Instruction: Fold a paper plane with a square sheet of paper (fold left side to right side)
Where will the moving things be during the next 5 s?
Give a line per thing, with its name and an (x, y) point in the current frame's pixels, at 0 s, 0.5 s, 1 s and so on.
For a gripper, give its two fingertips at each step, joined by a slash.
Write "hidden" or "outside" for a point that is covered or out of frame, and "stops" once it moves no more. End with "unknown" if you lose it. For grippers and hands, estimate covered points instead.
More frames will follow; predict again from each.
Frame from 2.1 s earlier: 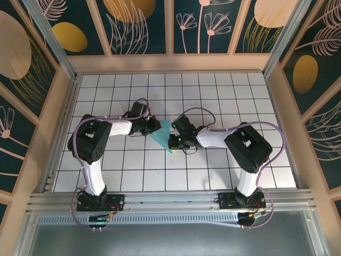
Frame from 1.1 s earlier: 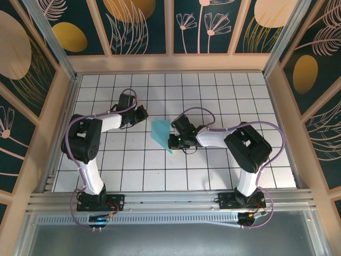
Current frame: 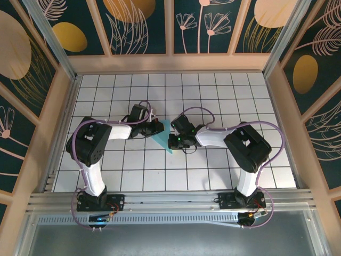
robot's right gripper: (171, 146)/(171, 146) (171, 146)/(171, 146) (173, 140)/(174, 140) (170, 147)/(170, 147) (166, 146)/(166, 146) (167, 148)/(167, 148) (167, 148)/(167, 148) (167, 149)/(167, 149) (168, 152)/(168, 152) (168, 152)/(168, 152) (170, 155)/(170, 155)

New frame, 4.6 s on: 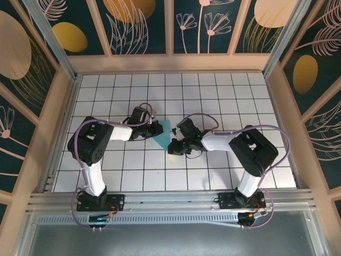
robot's left gripper: (162, 131)/(162, 131) (162, 131)/(162, 131) (162, 131)/(162, 131) (162, 131)/(162, 131) (162, 131)/(162, 131) (162, 131)/(162, 131) (162, 130)/(162, 130) (162, 130)/(162, 130) (162, 130)/(162, 130) (162, 127)/(163, 127) (150, 113)/(154, 112)
robot's right gripper: (168, 153)/(169, 153) (170, 155)/(170, 155) (168, 150)/(168, 150) (164, 146)/(165, 146) (165, 143)/(165, 143) (166, 146)/(166, 146) (167, 150)/(167, 150) (168, 151)/(168, 151) (170, 154)/(170, 154) (174, 148)/(175, 148) (169, 135)/(175, 135)

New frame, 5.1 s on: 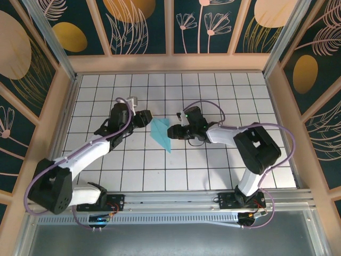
light blue folded paper: (161, 132) (161, 131) (161, 130) (177, 102) (172, 103) (169, 107) (167, 109) (167, 108) stops
robot's left gripper: (145, 115)/(150, 113) (134, 116)/(141, 115) (134, 115)/(141, 113) (150, 104)/(155, 103) (159, 101)/(162, 101) (161, 102)/(164, 102) (164, 103)/(166, 103) stops
robot's right gripper: (168, 134)/(174, 135) (166, 135)/(169, 135) (167, 132)/(167, 132) (183, 109)/(183, 109) (181, 110)/(181, 109) (177, 113)/(177, 113) (174, 113)/(174, 113) (174, 114)/(174, 114) (178, 113)/(178, 111) (177, 120)/(180, 118) (172, 118)/(174, 116)

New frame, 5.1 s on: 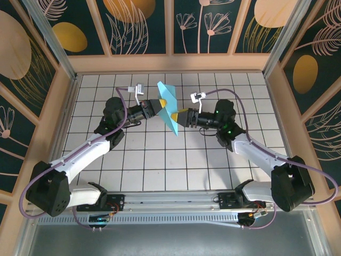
light blue folded paper: (169, 106) (168, 105) (172, 103) (177, 107) (183, 119) (186, 126) stops
robot's left gripper: (166, 102)/(166, 102) (166, 102)/(166, 102) (155, 102)/(160, 102) (124, 101)/(137, 100) (109, 106)/(124, 103) (110, 106)/(125, 103) (111, 106)/(127, 103) (117, 105)/(134, 103) (137, 111)/(148, 109) (160, 124)/(167, 120) (171, 122)/(177, 119)
robot's right gripper: (172, 116)/(174, 114) (173, 114)/(174, 114) (177, 112)/(177, 112) (183, 113)/(183, 113) (189, 125)/(189, 125) (184, 132)/(186, 131) (178, 135)/(187, 130) (172, 125)/(190, 122) (192, 116)/(208, 121) (204, 120)/(215, 128) (206, 118)/(217, 126)

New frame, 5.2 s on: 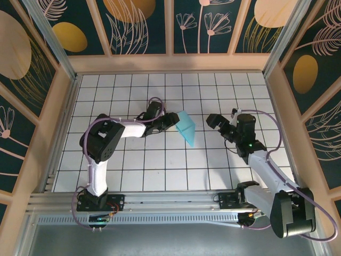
light blue folded paper: (185, 126) (180, 131) (177, 135) (176, 139) (176, 143) (177, 143) (179, 143) stops
robot's left gripper: (173, 123)/(178, 119) (176, 122)/(176, 122) (170, 128)/(170, 128) (171, 130)/(171, 130) (169, 133)/(169, 133) (163, 135)/(168, 135) (163, 142)/(169, 144) (178, 150)/(185, 155) (180, 151)/(187, 157) (179, 154)/(181, 156) (178, 156)/(178, 156)
robot's right gripper: (208, 118)/(219, 126) (206, 124)/(214, 129) (186, 133)/(192, 133) (177, 136)/(182, 135) (180, 134)/(183, 133) (183, 133)/(183, 133) (187, 133)/(187, 133) (188, 134)/(188, 134) (188, 134)/(188, 134) stops

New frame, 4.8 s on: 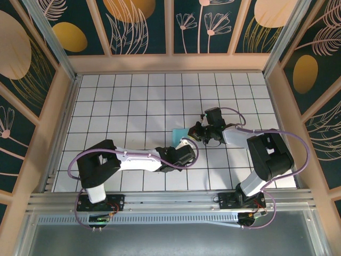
robot's left gripper: (180, 155)/(180, 155) (179, 156)/(179, 156) (183, 151)/(183, 151) (183, 149)/(183, 149) (185, 149)/(185, 149) (185, 149)/(185, 149) (185, 149)/(185, 149) (184, 150)/(184, 150) stops
robot's right gripper: (188, 135)/(188, 135) (200, 124)/(204, 127) (204, 127)/(209, 131) (198, 132)/(203, 135) (191, 135)/(196, 138) (190, 136)/(194, 139) (187, 137)/(191, 140) (186, 137)/(190, 140) stops

